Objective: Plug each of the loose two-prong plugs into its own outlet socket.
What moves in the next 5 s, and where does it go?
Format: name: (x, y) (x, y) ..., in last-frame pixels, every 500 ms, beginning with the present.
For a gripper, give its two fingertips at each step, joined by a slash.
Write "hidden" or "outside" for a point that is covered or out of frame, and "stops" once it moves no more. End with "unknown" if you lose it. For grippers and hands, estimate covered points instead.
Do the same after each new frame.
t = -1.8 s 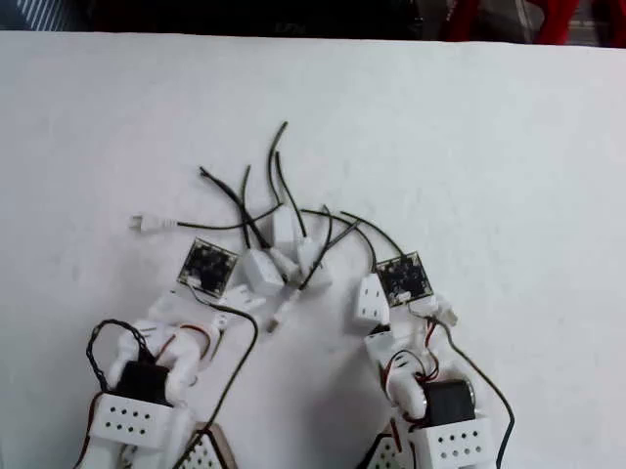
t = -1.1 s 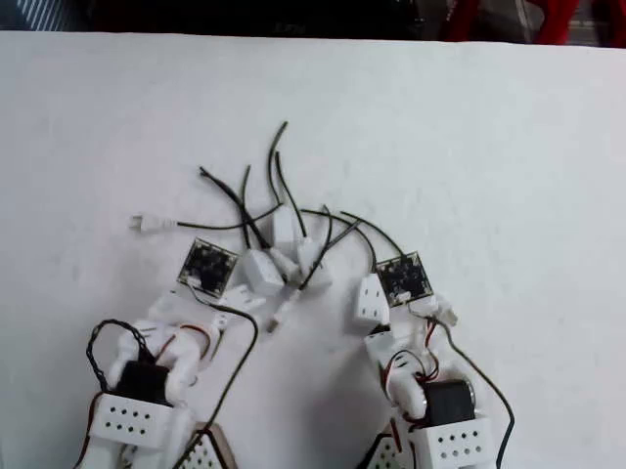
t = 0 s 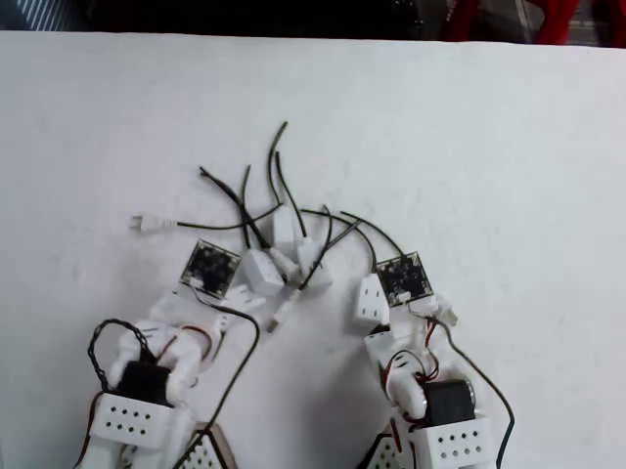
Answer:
white two-prong plug with black cord: (286, 309) (286, 309) (286, 309) (286, 309) (298, 306) (310, 303) (357, 297) (380, 298) (399, 299) stops
left gripper: (207, 325)/(194, 320) (151, 309)/(135, 308) stops
right gripper: (377, 327)/(390, 323) (380, 322)/(394, 320) (333, 313)/(351, 306) (285, 304)/(307, 293) (293, 299)/(313, 291) (302, 295)/(318, 289) (346, 289)/(362, 283) (371, 290)/(386, 284) (390, 292)/(405, 285) (390, 293)/(409, 287) (389, 290)/(414, 287)

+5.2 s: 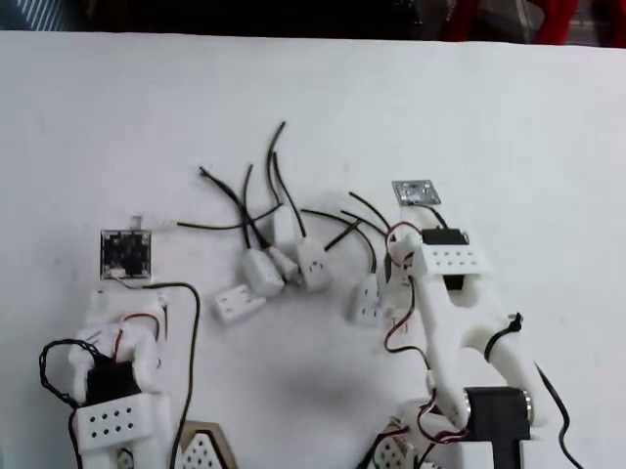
white two-prong plug with black cord: (395, 301) (397, 304) hidden hidden (408, 320) (408, 323) (409, 327) (408, 330) hidden hidden (274, 290)
left gripper: (150, 311)/(134, 310) (150, 311)/(134, 310) (150, 311)/(134, 310) (150, 311)/(134, 310) (150, 311)/(134, 310) (150, 311)/(134, 310) (150, 311)/(134, 310) (150, 311)/(134, 310) (155, 301)/(139, 301) (180, 254)/(162, 255) (202, 218)/(181, 219)
right gripper: (389, 288)/(416, 287) (386, 293)/(415, 292) (386, 299)/(414, 296) (388, 305)/(412, 298) (391, 312)/(413, 302) (396, 322)/(417, 311) (398, 332)/(419, 322) (400, 333)/(417, 324) (389, 306)/(405, 298) (318, 300)/(334, 290) (266, 292)/(282, 282)

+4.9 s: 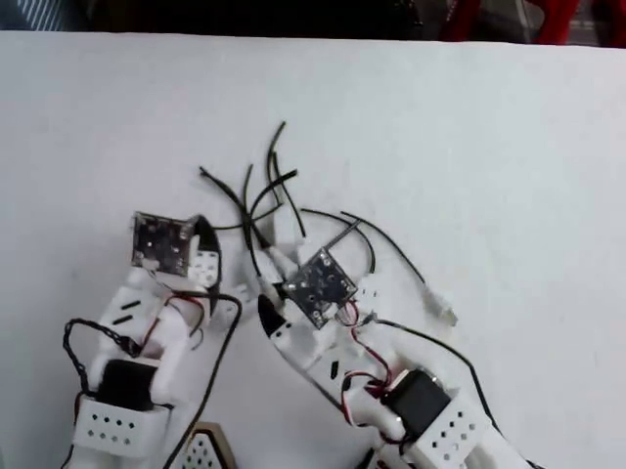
white two-prong plug with black cord: (270, 292) (289, 280) (307, 267) (292, 274) (251, 286) (230, 292) (225, 297) (226, 298) (227, 299) hidden hidden
left gripper: (201, 216)/(181, 218) (206, 224)/(181, 223) (212, 232)/(182, 228) (186, 245)/(153, 241) (148, 268)/(117, 270) (135, 279)/(106, 284) stops
right gripper: (261, 295)/(277, 284) (286, 280)/(302, 273) (311, 264)/(327, 261) (288, 275)/(306, 270) (241, 289)/(258, 281) (220, 294)/(237, 285) (214, 299)/(232, 290) (215, 302)/(232, 292) (216, 305)/(232, 293) (220, 308)/(235, 296) (226, 312)/(241, 300)

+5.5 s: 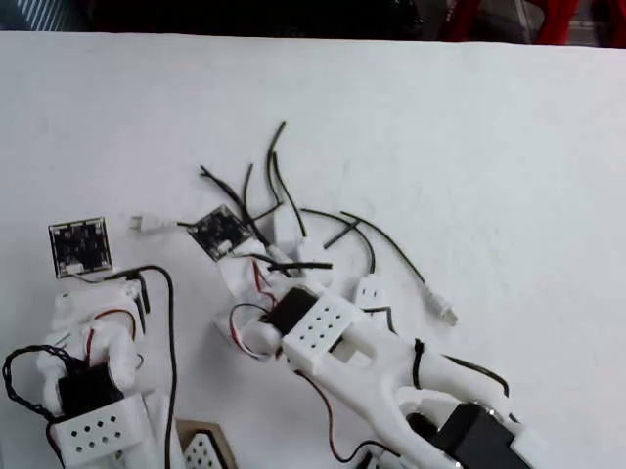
white two-prong plug with black cord: hidden hidden hidden hidden hidden (323, 189) (377, 131) hidden hidden hidden hidden
white outlet socket with black cord: (238, 313) (237, 313) hidden hidden hidden (322, 191) (384, 143) (382, 151) (379, 160) stops
white outlet socket with black cord: (313, 262) (313, 262) (313, 262) (319, 261) (344, 246) hidden (350, 257) stops
white outlet socket with black cord: (287, 226) (287, 226) (287, 226) (287, 226) hidden (297, 226) (303, 226) (303, 226) (303, 226) hidden hidden
white two-prong plug with black cord: (284, 264) (284, 264) (284, 264) (284, 263) hidden (271, 251) (271, 251) (271, 251) (271, 251) hidden hidden
white two-prong plug with black cord: (279, 265) (279, 265) (279, 265) (279, 265) hidden (282, 244) stops
right gripper: (233, 316)/(246, 303) (232, 316)/(246, 303) (230, 315)/(243, 302) (233, 312)/(247, 299) (238, 268)/(253, 257) (306, 195)/(335, 191) (361, 130)/(385, 133) (354, 157)/(384, 153) (348, 183)/(383, 174) (319, 211)/(352, 197) (285, 239)/(314, 222)

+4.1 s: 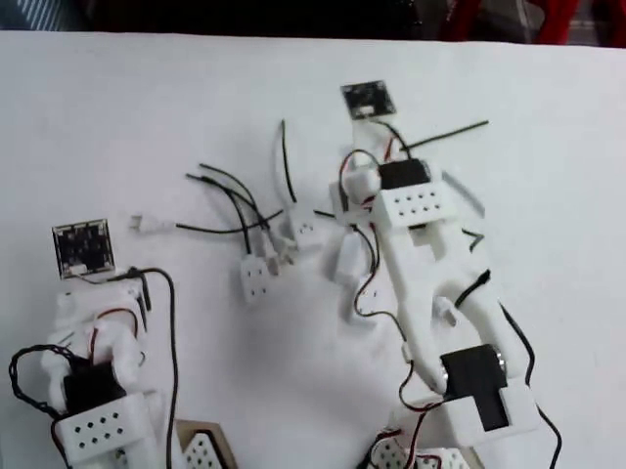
white outlet socket with black cord: (255, 279) (255, 280) (255, 282) (256, 284) (259, 292) (260, 296) stops
white two-prong plug with black cord: (271, 251) hidden hidden hidden hidden hidden hidden (314, 203) (317, 242) hidden hidden
right gripper: (346, 189)/(382, 178) (312, 217)/(344, 202) (278, 245)/(306, 227) (252, 268)/(276, 248) (257, 269)/(275, 254) (259, 269)/(274, 257) (276, 251)/(291, 241) (304, 221)/(320, 213) (311, 261)/(328, 252) (308, 321)/(323, 310) (305, 345)/(321, 334)

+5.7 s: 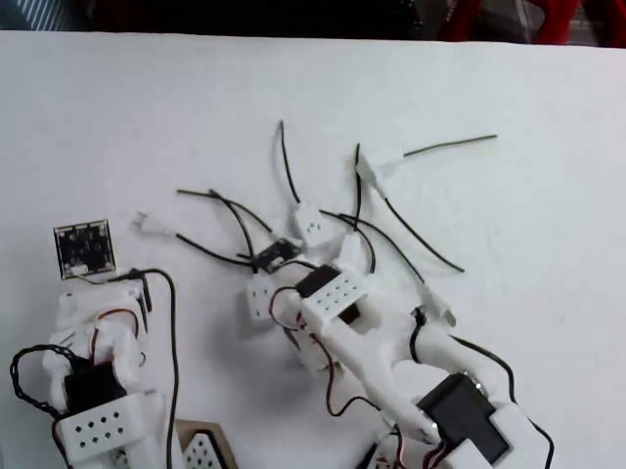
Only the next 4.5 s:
white two-prong plug with black cord: hidden hidden hidden hidden hidden (311, 305) (301, 306) (287, 307) (277, 309) (286, 296)
left gripper: (140, 280)/(111, 286) (140, 280)/(111, 286) (140, 280)/(111, 286) (140, 280)/(111, 286) (140, 280)/(111, 286) (140, 280)/(111, 286) (183, 272)/(154, 271) (238, 261)/(208, 252) (283, 255)/(253, 238) (241, 237)/(207, 229)
right gripper: (303, 347)/(320, 335) (302, 348)/(319, 336) (301, 349)/(319, 336) (297, 347)/(315, 334) (297, 346)/(313, 334) (304, 326)/(319, 313) (291, 318)/(307, 302) (274, 316)/(290, 296) (261, 315)/(277, 291) (267, 293)/(280, 280)

